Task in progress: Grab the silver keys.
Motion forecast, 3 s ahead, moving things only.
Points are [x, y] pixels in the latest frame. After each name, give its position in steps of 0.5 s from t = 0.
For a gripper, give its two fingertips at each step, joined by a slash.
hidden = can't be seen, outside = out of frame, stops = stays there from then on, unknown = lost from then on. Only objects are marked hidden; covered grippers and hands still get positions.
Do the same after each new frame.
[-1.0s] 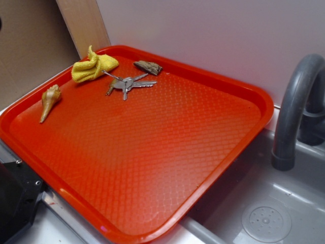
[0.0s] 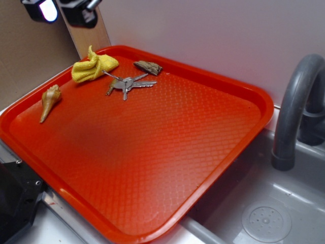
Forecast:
silver keys on a ring: [128, 84] [128, 84] [128, 84] [128, 84] [126, 85] [118, 79] [108, 53]
robot's right gripper: [50, 21]/[81, 25] [64, 38]/[101, 30] [73, 74]/[104, 58] [89, 83]/[117, 67] [99, 84]/[113, 77] [100, 62]/[109, 59] [86, 11]/[96, 10]

